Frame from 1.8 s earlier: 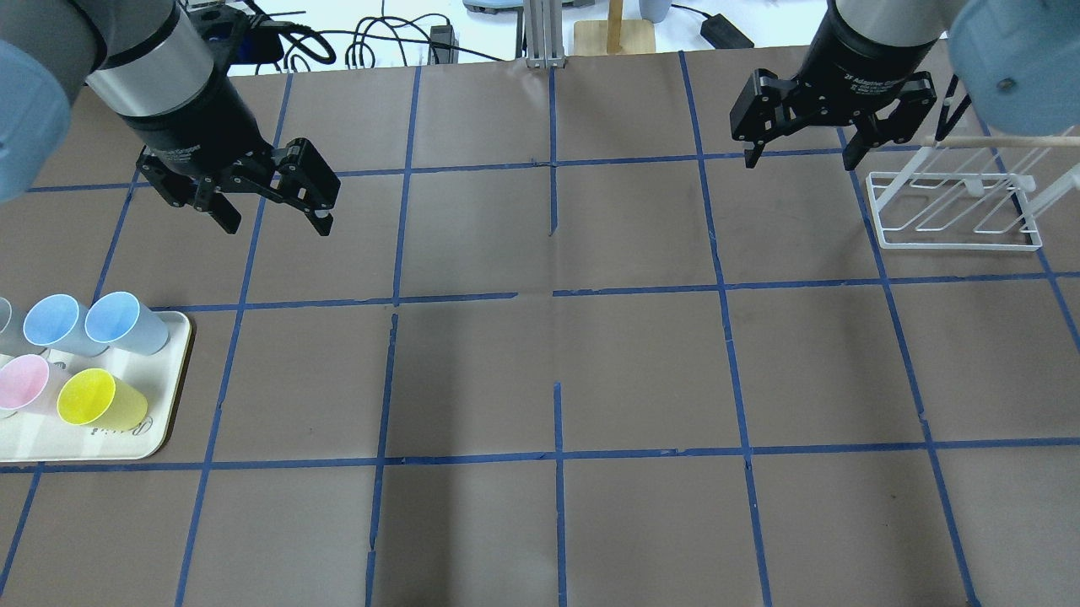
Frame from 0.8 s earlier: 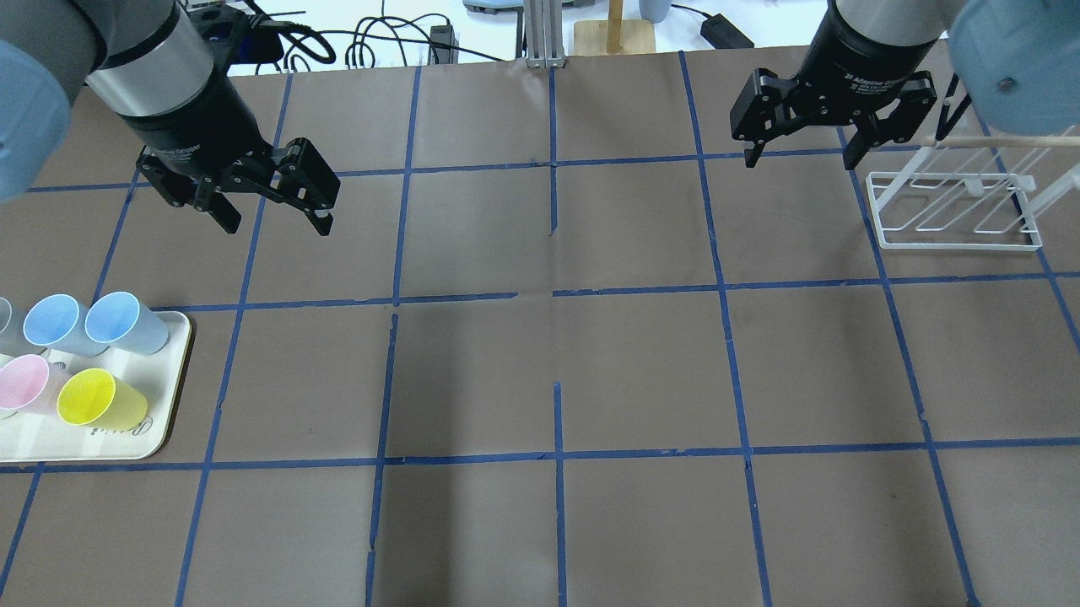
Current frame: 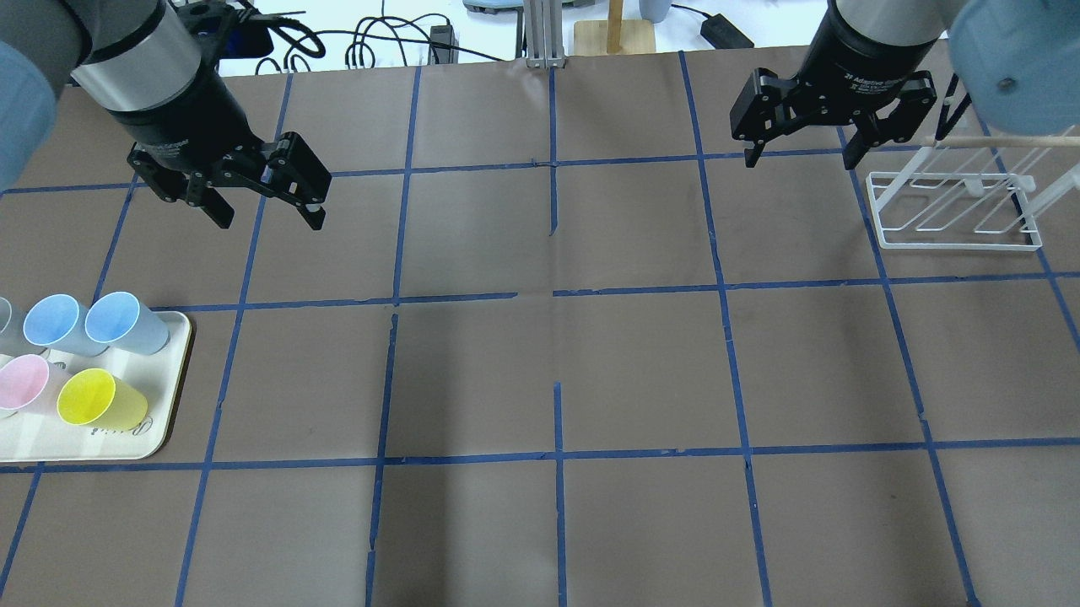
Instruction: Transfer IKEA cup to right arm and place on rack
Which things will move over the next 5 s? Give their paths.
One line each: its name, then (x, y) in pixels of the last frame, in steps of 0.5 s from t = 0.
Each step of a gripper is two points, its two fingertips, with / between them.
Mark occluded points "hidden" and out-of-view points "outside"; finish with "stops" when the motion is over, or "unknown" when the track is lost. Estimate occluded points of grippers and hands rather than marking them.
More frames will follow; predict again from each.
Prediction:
robot's left gripper: (233, 221)/(316, 222) (178, 213)/(261, 212) (88, 218)/(159, 225) (41, 235)/(96, 254) (51, 244)/(94, 273) (49, 251)/(85, 285) (72, 265)/(104, 298) (81, 276)/(110, 308) (87, 284)/(114, 315) (98, 293)/(118, 316) (116, 311)/(117, 312)

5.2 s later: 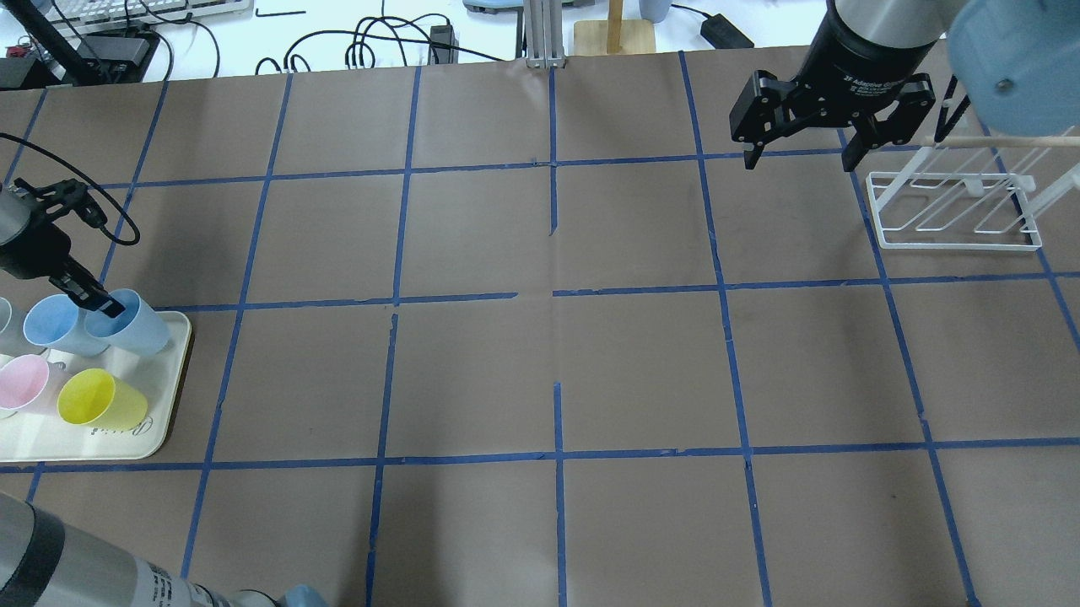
light blue cup: (128, 320) (146, 286) (226, 215) (338, 169) (444, 137) (507, 103) (554, 91) (590, 100) (603, 97) stops
robot's left gripper: (116, 309)/(116, 310) (129, 277)/(130, 277) (201, 215)/(202, 215) (320, 177)/(321, 176) (433, 166)/(433, 164) (500, 137)/(500, 134) (550, 132)/(550, 129) (588, 140)/(588, 138) (601, 140)/(600, 137) stops
robot's right gripper: (752, 161)/(842, 164) (752, 158)/(840, 162) (749, 143)/(831, 161) (759, 113)/(818, 159) (729, 23)/(759, 102) (699, 26)/(715, 118) (673, 46)/(682, 139) (669, 24)/(674, 118) (668, 23)/(673, 117) (645, 35)/(654, 128) (638, 38)/(648, 124)

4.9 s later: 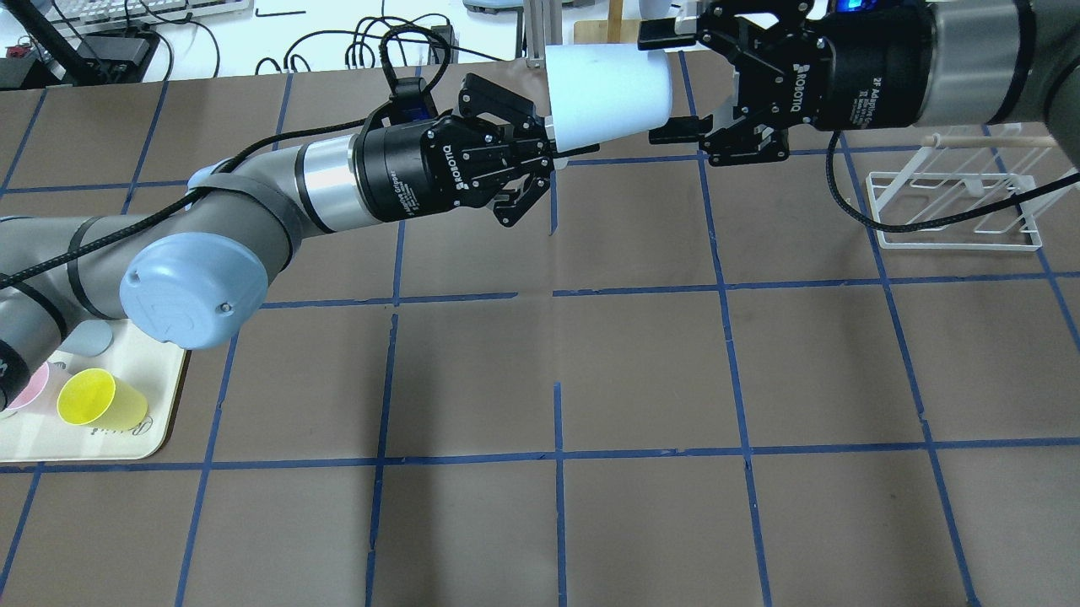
light blue cup: (607, 94) (605, 94) (598, 92) (609, 82) (638, 91) (715, 131) (836, 163) (928, 161) (993, 165) (988, 175) (968, 191)
robot's left gripper: (600, 136)/(600, 133) (600, 135)/(600, 132) (601, 143)/(599, 129) (592, 180)/(576, 86) (550, 201)/(541, 105) (434, 242)/(457, 169) (304, 255)/(361, 210) (228, 263)/(304, 243) (237, 245)/(320, 239) (232, 246)/(315, 242) (235, 227)/(317, 222)
robot's right gripper: (639, 38)/(649, 127) (634, 42)/(642, 117) (631, 46)/(639, 111) (637, 43)/(644, 108) (665, 36)/(677, 97) (725, 92)/(758, 130) (838, 134)/(888, 145) (932, 130)/(989, 128) (986, 141)/(1042, 138) (979, 152)/(1032, 149) (965, 163)/(1015, 161)

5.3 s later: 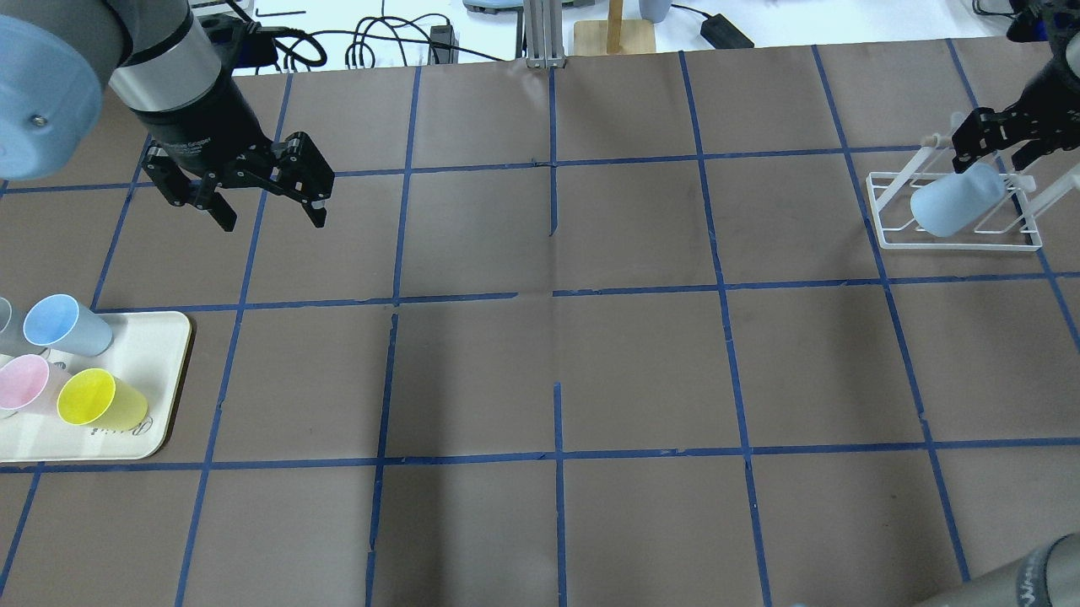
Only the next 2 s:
robot's right gripper: (961, 165)/(1012, 162) (966, 150)/(1041, 146) (975, 132)/(1059, 131) (850, 144)/(943, 148) (744, 161)/(837, 162)

